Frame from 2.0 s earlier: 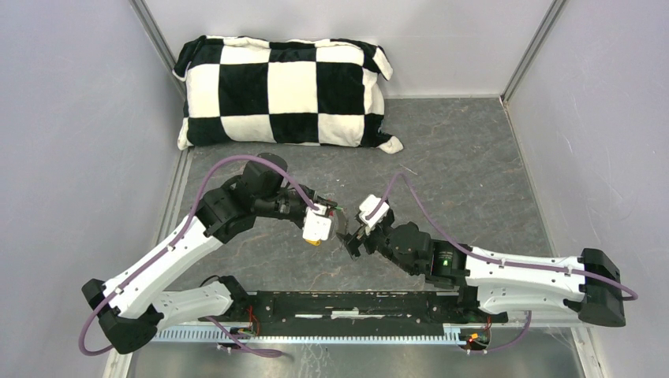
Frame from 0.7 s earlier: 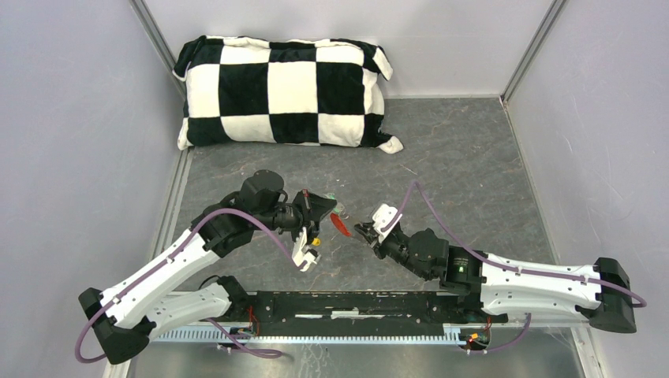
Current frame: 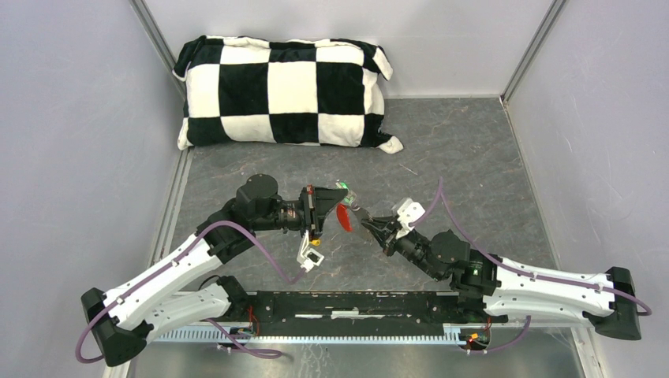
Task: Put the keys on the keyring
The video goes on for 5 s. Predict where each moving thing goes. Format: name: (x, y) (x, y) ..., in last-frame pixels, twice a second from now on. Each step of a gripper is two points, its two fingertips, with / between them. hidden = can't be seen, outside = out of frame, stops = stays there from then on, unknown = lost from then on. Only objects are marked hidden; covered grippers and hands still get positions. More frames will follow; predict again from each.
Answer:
metal keyring holder with red handle: (350, 217) (343, 210) (347, 228) (342, 239) (334, 233) (335, 228) (340, 228) (345, 234) (344, 240) (339, 234) (342, 242)
key with green tag: (345, 191) (338, 186) (337, 196) (335, 206) (333, 208) (333, 207) (332, 205) (330, 201) (329, 200) (330, 203) (332, 212)
robot's left gripper: (345, 191)/(345, 191) (339, 186)/(339, 186) (337, 198)/(337, 198) (336, 209)/(336, 209) (335, 211)/(335, 211) (335, 211)/(335, 211) (333, 207)/(333, 207) (330, 201)/(330, 201) (329, 202)/(329, 202) (330, 204)/(330, 204) (332, 215)/(332, 215)
robot's right gripper: (363, 218)/(363, 218) (351, 232)/(362, 217) (350, 228)/(363, 199) (346, 230)/(348, 205) (341, 234)/(340, 220) (337, 229)/(337, 225) (342, 219)/(342, 219) (346, 217)/(346, 216) (340, 226)/(344, 202) (343, 233)/(345, 211) (358, 221)/(355, 196)

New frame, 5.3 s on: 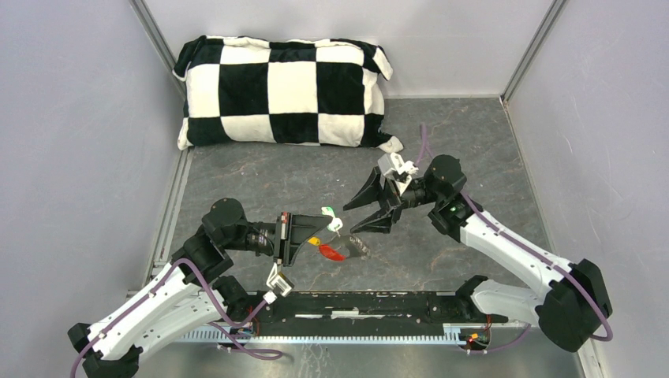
metal keyring holder with red handle: (344, 247) (340, 247) (334, 247) (332, 250) (337, 252) (341, 249) (344, 242) (344, 231) (347, 228) stops
key with green tag: (332, 218) (333, 219) (333, 219) (333, 219) (333, 219) (332, 216) (329, 210) (333, 214) (345, 225) stops
robot's left gripper: (333, 220)/(333, 220) (334, 221)/(334, 221) (334, 221)/(334, 221) (334, 222)/(334, 222) (334, 221)/(334, 221) (333, 218)/(333, 218) (330, 210)/(330, 210) (328, 212)/(327, 213) (324, 208)/(320, 219) (335, 204)/(334, 226) (339, 207)/(341, 223)
robot's right gripper: (350, 229)/(344, 209) (342, 246)/(332, 226) (338, 242)/(333, 232) (338, 240)/(335, 234) (337, 236)/(337, 236) (338, 233)/(338, 233) (345, 223)/(345, 223) (349, 214)/(349, 214) (350, 214)/(350, 214) (348, 210)/(348, 210) (348, 209)/(348, 209)

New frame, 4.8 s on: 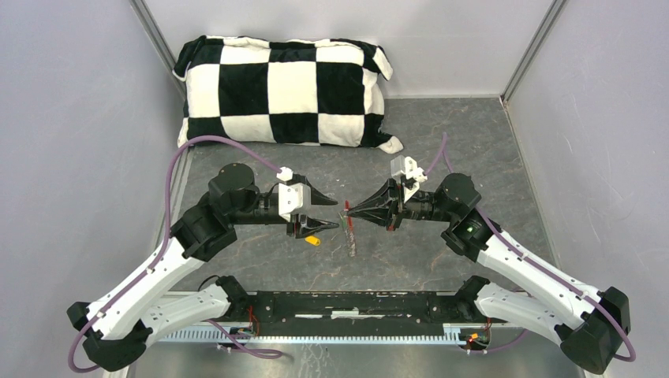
metal keyring holder with red handle: (350, 227) (349, 228) (344, 224) (343, 222) (342, 230) (342, 239) (339, 236) (340, 227) stops
robot's left gripper: (338, 204)/(339, 223) (340, 208)/(341, 220) (342, 209)/(343, 212) (341, 216)/(341, 216) (338, 220)/(338, 220) (337, 221)/(337, 221) (337, 222)/(337, 222) (334, 213)/(333, 227) (331, 207)/(332, 220) (330, 213)/(330, 213) (328, 219)/(328, 219)
robot's right gripper: (348, 210)/(348, 210) (347, 209)/(347, 209) (346, 209)/(346, 209) (347, 212)/(348, 197) (340, 226)/(339, 211) (338, 221)/(338, 211) (337, 219)/(337, 212) (340, 210)/(340, 210) (336, 212)/(336, 212) stops

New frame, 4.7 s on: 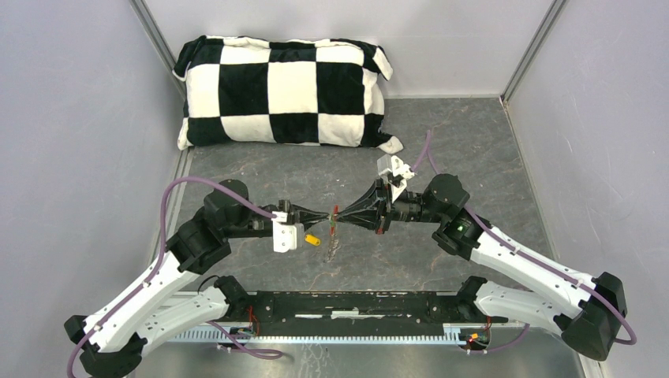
metal keyring holder with red handle: (333, 231) (341, 229) (344, 232) (346, 222) (347, 222) (346, 228) (344, 235) (342, 239) (344, 237) (347, 233) (343, 229)
key with green tag: (331, 221) (332, 221) (336, 224) (343, 219) (342, 219) (341, 223) (341, 227) stops
robot's left gripper: (329, 216)/(329, 216) (329, 222)/(329, 222) (332, 226)/(332, 226) (338, 224)/(336, 233) (335, 212)/(336, 226) (340, 211)/(341, 218) (341, 220)/(341, 220) stops
robot's right gripper: (336, 214)/(336, 214) (337, 215)/(337, 215) (339, 216)/(339, 216) (345, 206)/(345, 206) (343, 205)/(343, 205) (340, 211)/(340, 211) (341, 215)/(341, 203) (345, 220)/(343, 203) (346, 224)/(344, 210) (343, 222)/(343, 217) (344, 219)/(344, 219)

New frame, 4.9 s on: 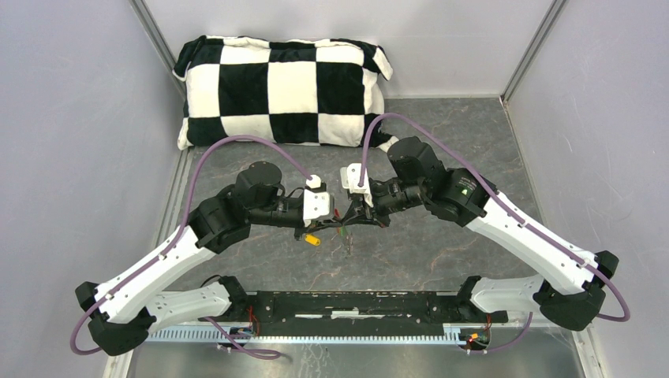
robot's left gripper: (343, 224)/(343, 224) (339, 212)/(339, 229) (335, 212)/(336, 215) (335, 209)/(336, 222) (338, 210)/(339, 222) (340, 215)/(340, 217) (340, 214)/(340, 221) (336, 210)/(337, 223) (339, 216)/(339, 229) stops

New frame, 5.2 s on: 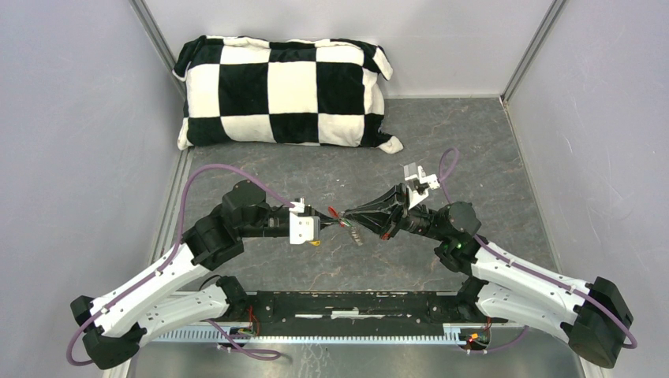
metal keyring holder with red handle: (346, 226) (346, 227) (347, 231) (345, 218) (347, 217) (346, 218) (337, 235) (334, 251) (333, 254) (334, 246) (344, 237)
key with green tag: (344, 222) (344, 224) (344, 226) (342, 215) (343, 214) (345, 217) (333, 244) (331, 271) (331, 280) hidden hidden
robot's left gripper: (341, 221)/(341, 221) (340, 223)/(340, 223) (338, 222)/(338, 222) (334, 217)/(334, 253) (339, 217)/(346, 248) (342, 223)/(342, 223) (327, 222)/(327, 222) (327, 243)/(327, 243) (328, 244)/(328, 244) (328, 243)/(328, 243) (331, 230)/(323, 233)
robot's right gripper: (344, 212)/(344, 212) (344, 212)/(344, 212) (345, 213)/(345, 213) (345, 206)/(345, 206) (346, 199)/(346, 199) (347, 200)/(348, 198) (357, 201)/(371, 175) (342, 231)/(352, 216) (334, 230)/(336, 224) (331, 223)/(331, 223) (333, 209)/(333, 209)

